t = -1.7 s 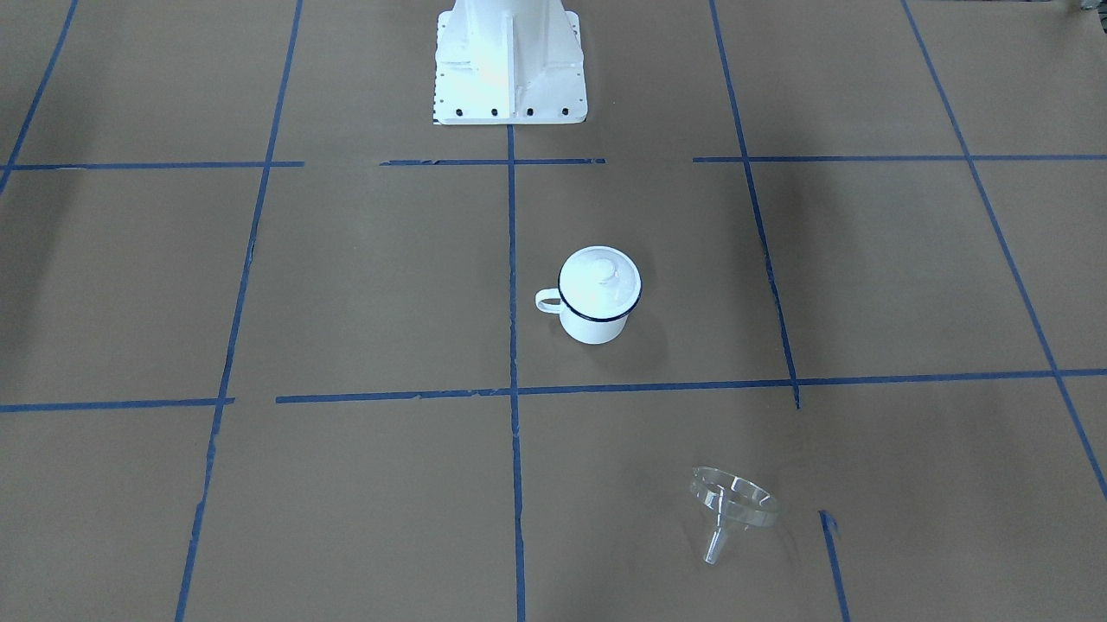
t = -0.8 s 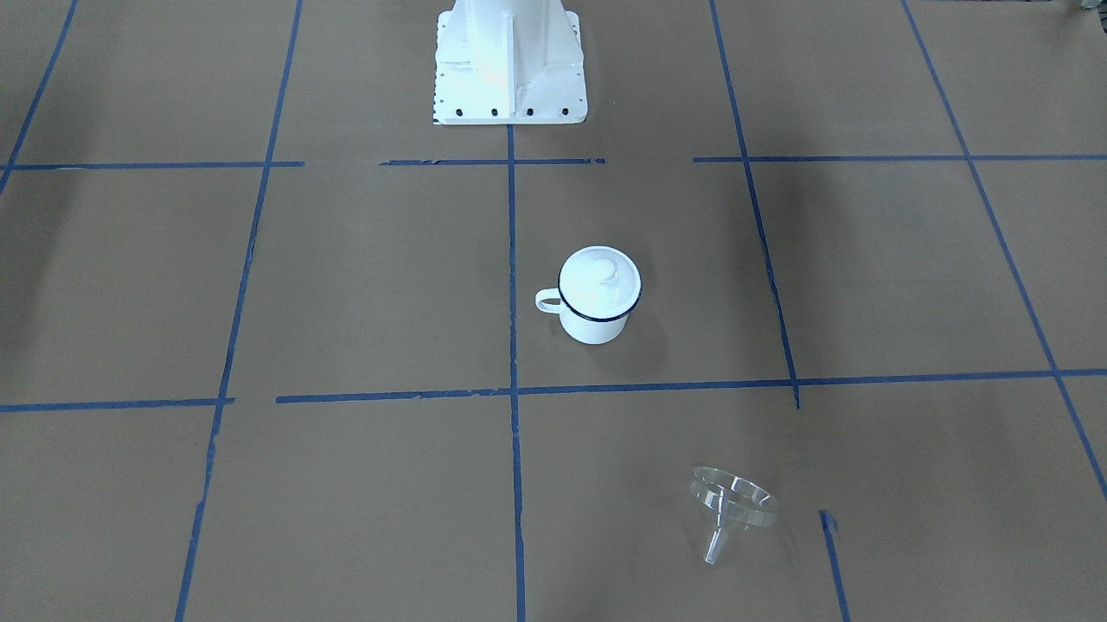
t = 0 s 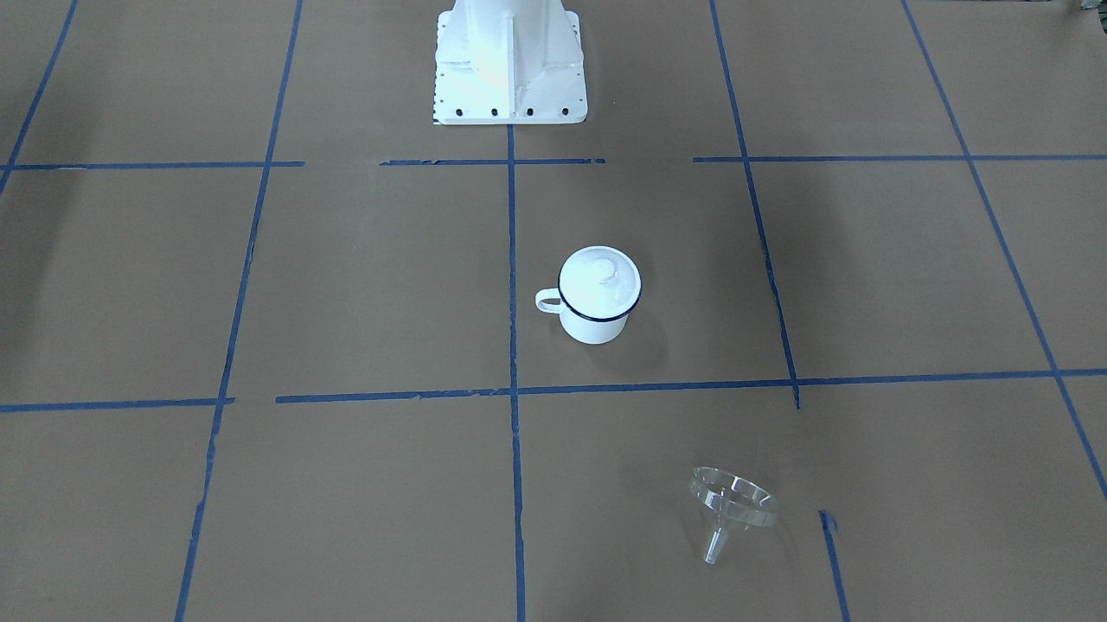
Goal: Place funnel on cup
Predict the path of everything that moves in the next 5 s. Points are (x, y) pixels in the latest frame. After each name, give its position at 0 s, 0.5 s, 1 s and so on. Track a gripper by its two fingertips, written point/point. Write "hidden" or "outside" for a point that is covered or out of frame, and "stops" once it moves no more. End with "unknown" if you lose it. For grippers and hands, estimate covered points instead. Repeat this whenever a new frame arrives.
white round lid: (598, 278) (598, 278) (598, 278) (598, 278) (598, 278) (598, 278) (598, 278) (604, 274) (622, 261) (641, 247) (657, 237)
robot's left gripper: outside outside/(1047, 274) (843, 306)/(773, 292) (685, 265)/(614, 275) (654, 264)/(588, 278) (639, 266)/(575, 279) (629, 264)/(571, 275) (627, 265)/(572, 276) (611, 269)/(587, 274) (623, 253)/(598, 257) (682, 211)/(656, 212)

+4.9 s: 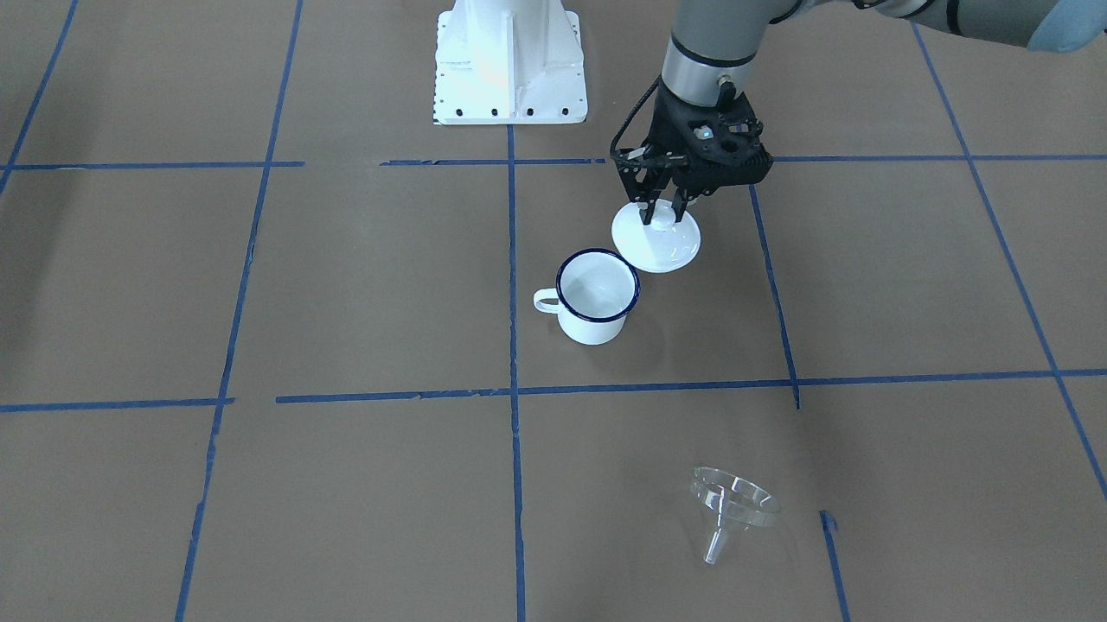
robot's left gripper: (672, 219)/(646, 222) (690, 205)/(666, 205) (681, 229)/(659, 229) (678, 236)/(656, 235) (679, 238)/(657, 238) (680, 239)/(656, 239) (715, 239)/(653, 238) (736, 278)/(683, 286) (721, 374)/(693, 398) (749, 450)/(737, 479) (753, 486)/(746, 512)

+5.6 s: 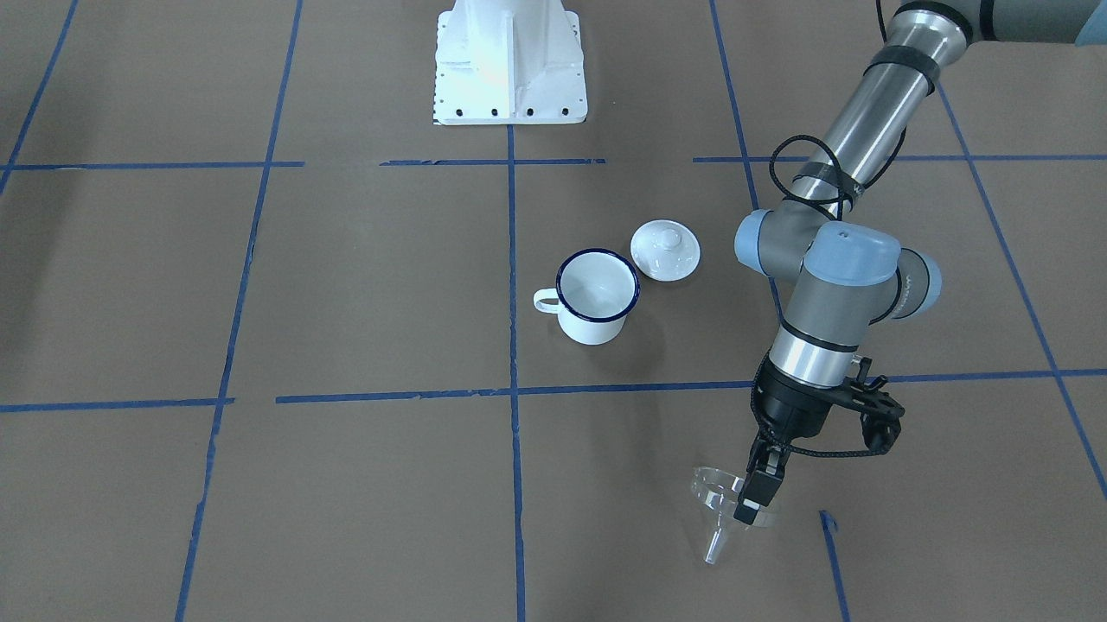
clear funnel: (732, 506) (720, 475) (708, 443) (696, 412) (681, 301) (656, 275) (628, 272) (609, 270) stops
robot's left gripper: (746, 505)/(743, 521) (742, 513)/(741, 517) (732, 511)/(731, 512) (692, 421)/(691, 422) (655, 298)/(653, 299) (596, 259)/(594, 260) (569, 271)/(567, 272) (579, 282)/(577, 282) (569, 277)/(568, 278) (565, 282)/(564, 282) (577, 291)/(576, 292)

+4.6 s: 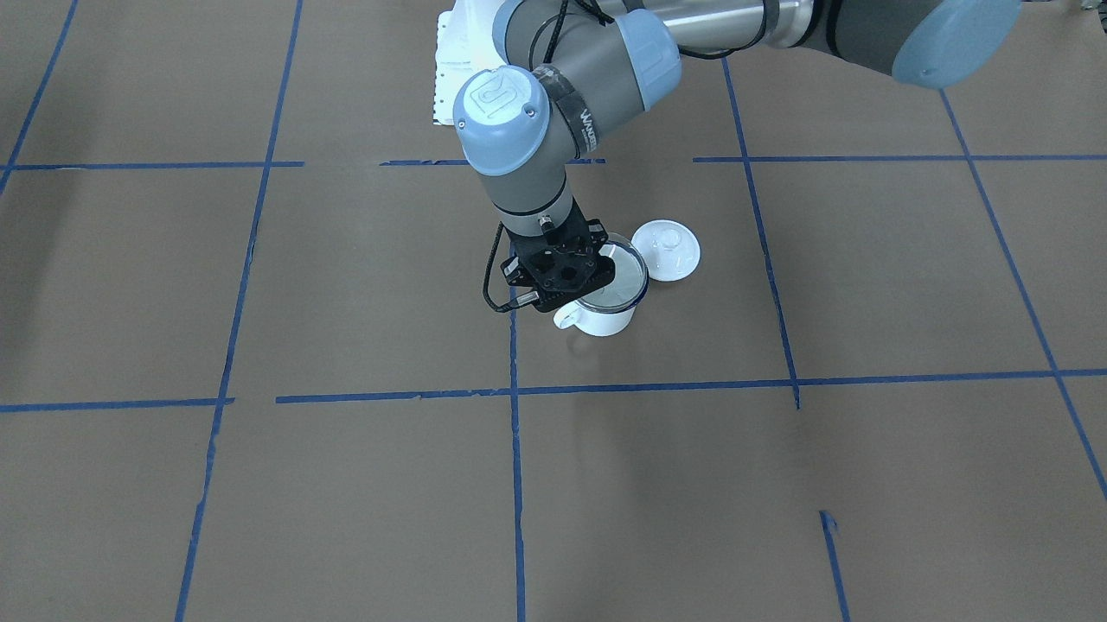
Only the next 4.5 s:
robot's left gripper: (568, 285)/(566, 286) (580, 292)/(579, 292) (589, 286)/(582, 290) (626, 258)/(561, 278) (811, 278)/(726, 276) outside/(1075, 268) outside outside stops

